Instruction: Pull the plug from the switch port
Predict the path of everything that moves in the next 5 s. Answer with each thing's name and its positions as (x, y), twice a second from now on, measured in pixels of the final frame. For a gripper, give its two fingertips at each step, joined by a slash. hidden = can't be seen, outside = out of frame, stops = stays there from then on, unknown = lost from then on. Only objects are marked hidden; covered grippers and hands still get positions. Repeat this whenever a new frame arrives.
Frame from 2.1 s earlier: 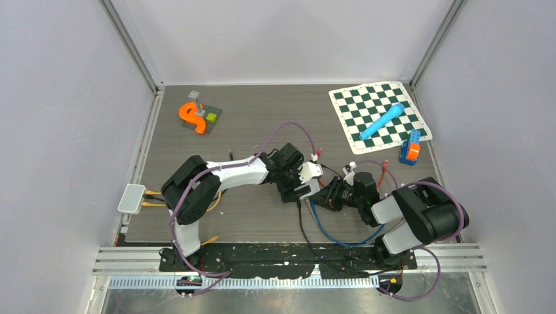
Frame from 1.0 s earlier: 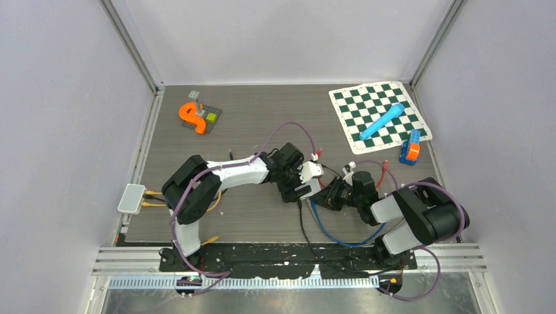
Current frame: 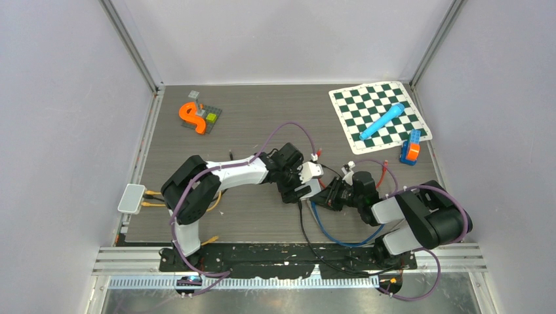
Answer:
blue ethernet cable: (354, 244) (354, 244) (354, 244) (355, 245) (357, 246) (358, 248) (359, 249) (358, 231) (355, 219) (350, 208) (344, 198)
robot's left gripper: (292, 185)/(297, 202) (291, 185)/(296, 202) (291, 185)/(296, 201) (292, 185)/(297, 202) (295, 186)/(299, 202) (294, 186)/(299, 202) (293, 183)/(299, 203) (285, 177)/(295, 198) (278, 154)/(294, 173) (278, 155)/(294, 174) (277, 161)/(292, 180)
robot's right gripper: (311, 198)/(313, 200) (310, 197)/(312, 199) (310, 198)/(312, 199) (312, 200)/(313, 202) (316, 201)/(317, 201) (315, 206)/(316, 207) (318, 201)/(320, 202) (335, 175)/(336, 175) (361, 139)/(363, 138) (337, 143)/(339, 143) (321, 132)/(322, 133)

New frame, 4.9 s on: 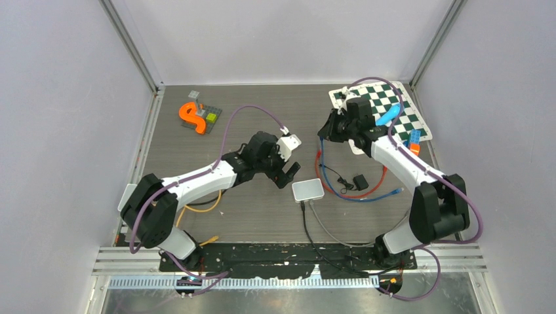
robot's left gripper: (278, 160)/(293, 179) (276, 165)/(291, 184) (276, 166)/(291, 185) (277, 168)/(291, 187) (276, 167)/(291, 186) (262, 142)/(285, 154) (271, 162)/(290, 177) (288, 181)/(298, 203) stops
robot's right gripper: (321, 134)/(322, 134) (318, 131)/(324, 134) (326, 148)/(333, 151) (323, 180)/(327, 181) (324, 183)/(331, 184) (331, 176)/(350, 177) (328, 186)/(344, 193) (322, 188)/(337, 196) (319, 186)/(333, 195) stops

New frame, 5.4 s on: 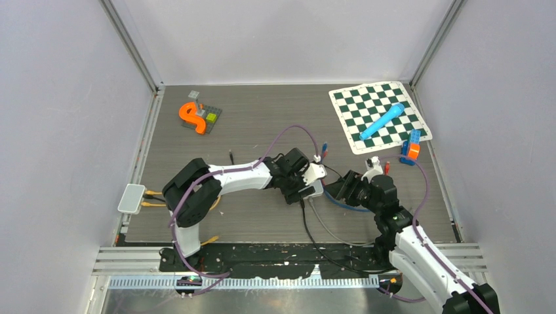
robot's right gripper: (325, 188)/(336, 192) (323, 203)/(329, 205) (323, 191)/(330, 194) (319, 194)/(326, 196) (314, 201)/(319, 204) (312, 199)/(316, 202) (312, 201)/(316, 204) (311, 199)/(314, 202) stops

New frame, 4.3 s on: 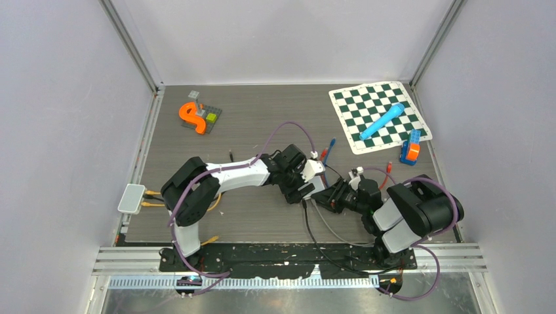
grey ethernet cable: (355, 245) (355, 245) (355, 245) (355, 245) (355, 245) (355, 245) (355, 245) (356, 245) (357, 246) (358, 244) (357, 231)
robot's left gripper: (292, 186)/(299, 201) (292, 186)/(299, 201) (292, 186)/(299, 201) (292, 186)/(299, 202) (292, 186)/(299, 202) (292, 186)/(299, 202) (292, 186)/(299, 201) (292, 186)/(299, 201) (293, 191)/(297, 198) (286, 186)/(295, 202) (275, 163)/(292, 180)
robot's right gripper: (312, 194)/(314, 198) (311, 196)/(313, 199) (310, 197)/(312, 199) (311, 196)/(314, 199) (311, 196)/(313, 199) (310, 198)/(313, 200) (310, 198)/(312, 200) (310, 199)/(312, 200) (311, 205)/(312, 206) (320, 194)/(321, 195) (339, 163)/(340, 164)

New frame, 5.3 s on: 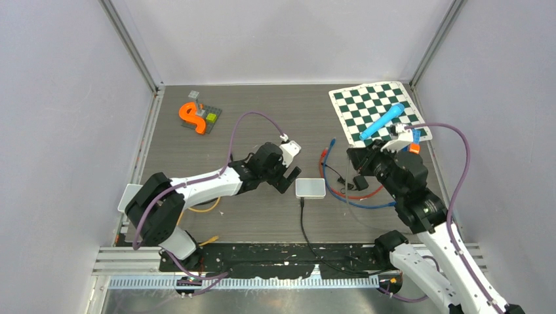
grey ethernet cable: (357, 218) (351, 211) (345, 206) stops
robot's left gripper: (272, 165)/(290, 182) (270, 163)/(288, 180) (269, 163)/(288, 180) (271, 165)/(289, 181) (284, 166)/(301, 183) (299, 170)/(310, 191) (310, 175)/(317, 198) (311, 175)/(318, 198) (310, 179)/(316, 196) (299, 174)/(309, 188) (300, 175)/(312, 188)
robot's right gripper: (349, 150)/(351, 151) (333, 149)/(335, 149) (329, 132)/(331, 132) (326, 147)/(335, 150) (320, 184)/(329, 186) (336, 185)/(344, 190) (351, 188)/(359, 195) (353, 189)/(361, 197) (342, 192)/(349, 199) (327, 197)/(334, 203) (314, 200)/(321, 205)

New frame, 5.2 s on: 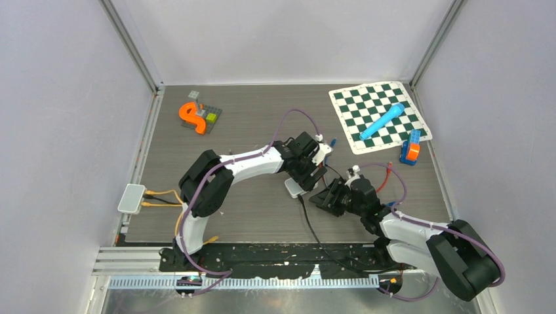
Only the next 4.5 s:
robot's right gripper: (310, 199)/(316, 204) (304, 198)/(311, 203) (300, 196)/(306, 200) (301, 194)/(305, 198) (299, 193)/(303, 197) stops

